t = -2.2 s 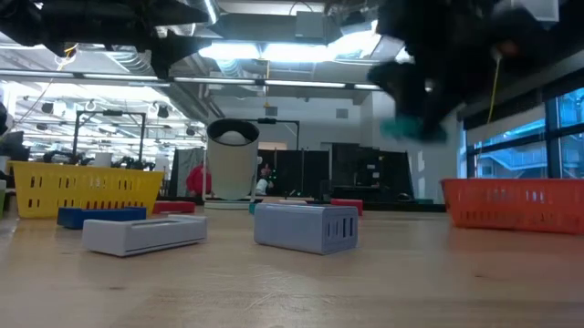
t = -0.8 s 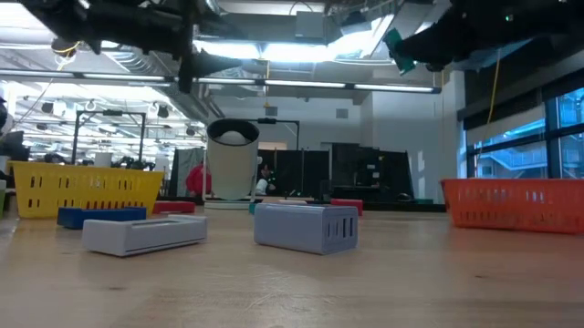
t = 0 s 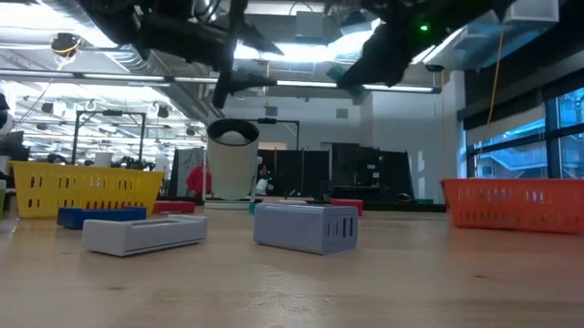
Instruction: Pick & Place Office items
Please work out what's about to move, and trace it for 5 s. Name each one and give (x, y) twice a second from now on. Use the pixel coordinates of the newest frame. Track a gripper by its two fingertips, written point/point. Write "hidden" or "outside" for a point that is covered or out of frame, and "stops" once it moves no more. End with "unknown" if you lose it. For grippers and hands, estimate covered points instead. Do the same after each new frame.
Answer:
teal box: (345, 79) (318, 88) (318, 90) (318, 92) (318, 92) (317, 90) (289, 79) (244, 61) (199, 43) (156, 74) (120, 123)
robot's left gripper: (278, 83)/(286, 58) (288, 93)/(297, 67) (307, 97)/(318, 69) (317, 99)/(326, 75) (319, 94)/(322, 85) (320, 92)/(322, 85) (308, 70)/(310, 63) (227, 7)/(228, 1) (185, 17)/(185, 11) (156, 86)/(158, 82) (116, 128)/(119, 124)
robot's right gripper: (338, 77)/(343, 72) (313, 84)/(318, 78) (309, 84)/(314, 79) (311, 88)/(316, 82) (312, 88)/(316, 82) (311, 88)/(316, 81) (319, 71)/(328, 61) outside/(380, 11) outside (463, 11)/(449, 30) (459, 28)/(447, 44)

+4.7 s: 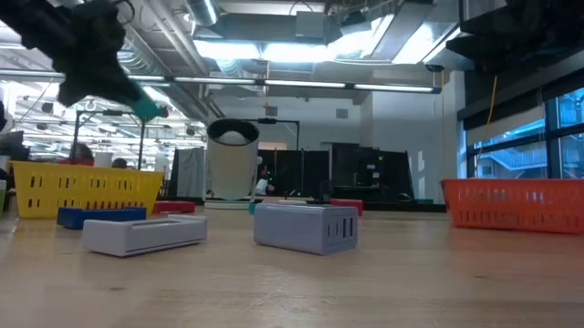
teal box: (140, 100) (107, 138) (95, 156) (91, 180) (90, 185) stops
robot's left gripper: (137, 107)/(139, 103) (104, 143)/(107, 139) (92, 161)/(96, 158) (87, 169)/(93, 166) (110, 145)/(121, 136) (139, 143)/(153, 138) (176, 143)/(188, 135) (169, 166)/(181, 163) (175, 181)/(185, 182) (169, 195)/(178, 199) (176, 197)/(185, 200)
robot's right gripper: (463, 17)/(449, 35) (459, 27)/(447, 44) (459, 29)/(448, 46) (460, 33)/(448, 49) (460, 33)/(448, 49) (460, 33)/(448, 49) (465, 29)/(451, 46) (470, 24)/(453, 42) (469, 24)/(453, 42) (470, 23)/(454, 42) (474, 19)/(456, 39)

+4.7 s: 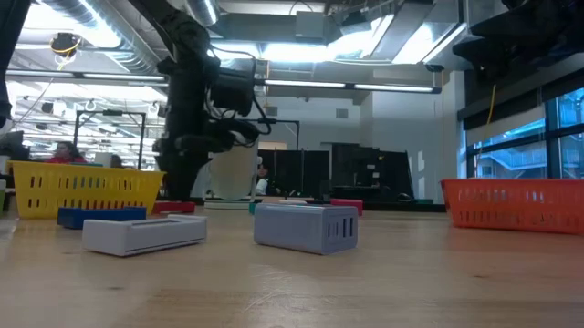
red box: (173, 208) (173, 208) (174, 208) (175, 208) (178, 203) (214, 160) (212, 114) (180, 72) (136, 93) (102, 127) (91, 153)
robot's left gripper: (174, 197)/(184, 200) (176, 198)/(186, 200) (174, 206)/(184, 209) (169, 216)/(176, 218) (175, 205)/(181, 206) (210, 181)/(217, 179) (227, 71)/(234, 64) (183, 65)/(189, 54) (139, 109)/(143, 98) (107, 135)/(111, 125) (97, 164)/(102, 159)
robot's right gripper: (474, 20)/(456, 40) (476, 19)/(457, 39) (476, 18)/(457, 39) (478, 15)/(458, 36) (478, 15)/(458, 36) (478, 15)/(458, 36) (479, 12)/(458, 34) (478, 12)/(459, 34) (474, 11)/(456, 34) (472, 4)/(455, 29) (473, 5)/(455, 30)

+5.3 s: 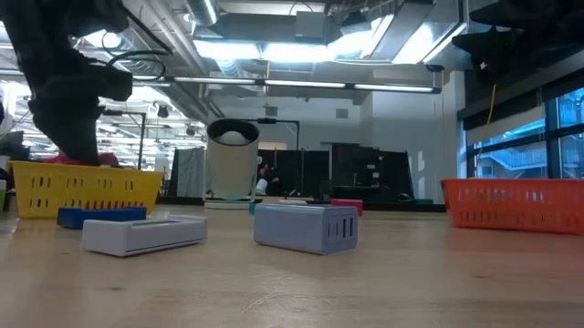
robot's left gripper: (90, 170)/(96, 168) (83, 175)/(89, 173) (74, 183)/(81, 182) (97, 165)/(106, 162) (208, 89)/(222, 83) (235, 101)/(248, 89) (251, 147)/(265, 141) (261, 182)/(273, 182) (261, 188)/(273, 189) (264, 183)/(275, 185) (280, 168)/(284, 173)
robot's right gripper: (473, 5)/(456, 30) (473, 5)/(456, 30) (474, 5)/(456, 30) (474, 4)/(456, 29) (474, 4)/(456, 29) outside/(462, 23) (485, 2)/(463, 28) (486, 11)/(464, 35) (486, 13)/(464, 37) (486, 13)/(464, 37) (491, 9)/(467, 34)

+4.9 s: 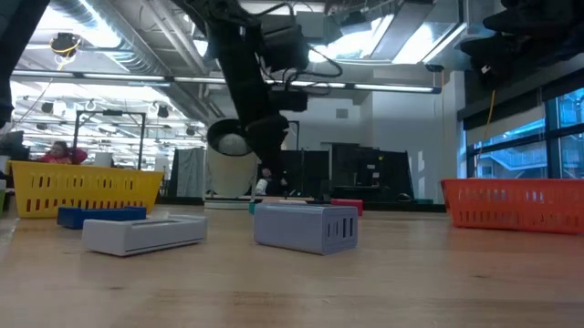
flat teal box: (272, 209) (272, 209) (272, 209) (272, 209) (272, 209) (272, 209) (275, 209) (281, 207) (303, 188) (311, 107) (264, 37)
robot's left gripper: (275, 170)/(280, 176) (279, 174)/(285, 174) (271, 198)/(276, 202) (263, 204)/(268, 208) (260, 210)/(266, 214) (260, 213)/(266, 217) (259, 215)/(264, 217) (264, 208)/(269, 209) (290, 189)/(295, 188) (308, 121)/(313, 115) (263, 48)/(269, 39)
robot's right gripper: (488, 12)/(465, 36) (492, 9)/(467, 34) (496, 4)/(470, 30) (496, 4)/(470, 30) (499, 2)/(472, 29) (499, 1)/(472, 29) (499, 1)/(472, 29) (500, 1)/(473, 29) (504, 1)/(476, 29) (504, 0)/(476, 28) outside/(478, 22)

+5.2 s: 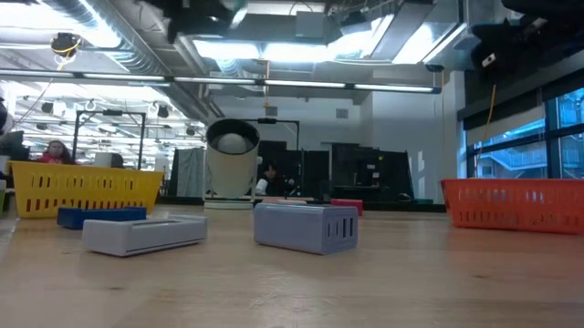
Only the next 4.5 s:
flat teal box: (234, 16) (184, 51) (141, 90) (122, 135) hidden hidden hidden hidden hidden hidden
robot's left gripper: (228, 32)/(233, 21) (169, 51)/(170, 37) (134, 103)/(134, 92) (104, 155)/(107, 150) (90, 178)/(92, 176) (83, 185)/(87, 183) (94, 179)/(100, 177) (154, 127)/(148, 123) (114, 102)/(76, 78) (77, 127)/(9, 113)
robot's right gripper: outside/(477, 18) outside/(475, 1) outside/(462, 8) outside/(463, 7) outside/(464, 14) outside/(464, 17) outside/(464, 16) outside/(464, 16) outside/(456, 28) (462, 14)/(447, 41)

